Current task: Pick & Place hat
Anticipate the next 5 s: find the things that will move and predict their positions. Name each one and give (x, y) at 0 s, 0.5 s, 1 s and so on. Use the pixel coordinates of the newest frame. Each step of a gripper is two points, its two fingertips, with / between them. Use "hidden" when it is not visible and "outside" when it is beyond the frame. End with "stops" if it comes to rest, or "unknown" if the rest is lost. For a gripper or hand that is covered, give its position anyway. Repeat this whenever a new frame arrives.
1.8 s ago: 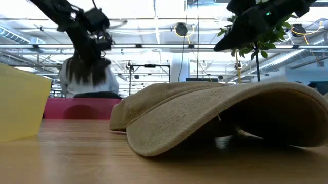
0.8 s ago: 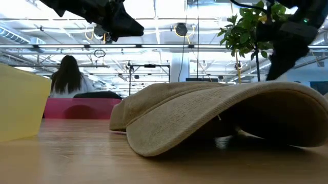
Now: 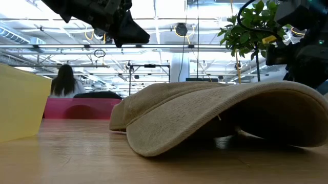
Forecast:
dark grey cap: hidden hidden hidden hidden (194, 58) (191, 55) (193, 53) (186, 54) (152, 55) (117, 60) (99, 70)
robot's left gripper: (151, 41)/(152, 38) (153, 35)/(154, 32) (157, 23)/(157, 20) (169, 31)/(168, 36) (171, 31)/(173, 43) (172, 32)/(174, 37) (171, 34)/(172, 35) (168, 38)/(168, 39) (138, 32)/(138, 32) (98, 40)/(98, 40) (85, 54)/(85, 54)
robot's right gripper: (291, 97)/(289, 99) (279, 93)/(279, 93) (236, 50)/(236, 50) (203, 45)/(203, 45) (192, 43)/(192, 43) (192, 41)/(192, 41) (192, 40)/(192, 40) (193, 31)/(194, 35) (208, 29)/(207, 36) (218, 44)/(217, 50) (222, 39)/(221, 44)

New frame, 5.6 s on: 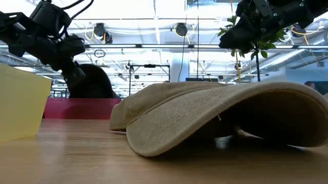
dark grey cap: (92, 86) (93, 85) (89, 86) (90, 92) (90, 100) (90, 102) (90, 102) (90, 95) (91, 77) (86, 77) (81, 95)
robot's left gripper: (80, 70)/(82, 72) (85, 62)/(93, 70) (81, 60)/(87, 67) (94, 43)/(100, 47) (98, 55)/(101, 60) (83, 90)/(83, 95) (89, 91)/(87, 97) (87, 95)/(87, 96) (86, 68)/(86, 68) (83, 68)/(82, 68) (80, 90)/(80, 90)

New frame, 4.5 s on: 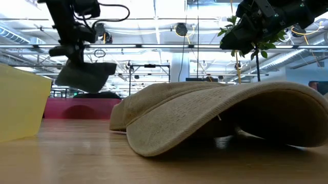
dark grey cap: (86, 77) (81, 95) (99, 85) (100, 98) (100, 102) (100, 101) (100, 98) (99, 99) (98, 102) stops
robot's left gripper: (83, 68)/(82, 68) (80, 90)/(80, 90) (96, 77)/(96, 78) (90, 91)/(90, 92) (90, 97)/(89, 98) (91, 95)/(90, 96) (89, 89)/(88, 93) (91, 71)/(97, 75) (85, 95)/(90, 96) (83, 110)/(88, 112) (88, 97)/(93, 98)

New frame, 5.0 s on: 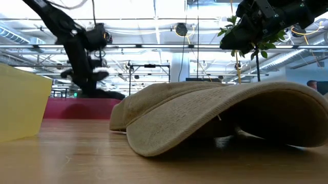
tan cap: hidden hidden hidden hidden hidden hidden hidden (115, 37) (82, 11) hidden hidden
robot's left gripper: (88, 97)/(93, 98) (97, 66)/(101, 65) (129, 49)/(130, 45) (158, 67)/(160, 63) (173, 101)/(180, 99) (172, 104)/(177, 103) (170, 90)/(170, 90) (122, 17)/(122, 17) outside outside outside
robot's right gripper: (224, 40)/(222, 44) (223, 40)/(222, 45) (221, 49)/(219, 53) (223, 45)/(221, 50) (225, 49)/(223, 54) (225, 50)/(224, 54) (229, 48)/(227, 53) (235, 39)/(233, 45) stops

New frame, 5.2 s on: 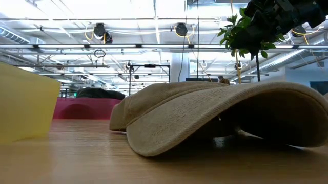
tan cap: (218, 116) (218, 116) (218, 116) (218, 116) (218, 116) (218, 116) (201, 104) (174, 85) (146, 66) (88, 37) (26, 18)
robot's left gripper: outside outside outside outside (150, 15)/(150, 4) (190, 53)/(195, 37) (211, 80)/(224, 61) (206, 108)/(213, 101) (181, 84)/(181, 84) outside outside

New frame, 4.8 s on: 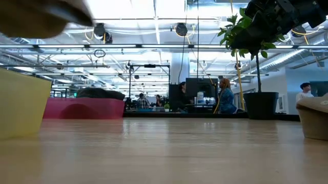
tan cap: (40, 16) (10, 27) (6, 63) (7, 62) stops
robot's left gripper: outside outside outside outside outside outside outside (87, 11)/(82, 0) (155, 0)/outside (173, 11)/(176, 4) (197, 13)/(197, 4)

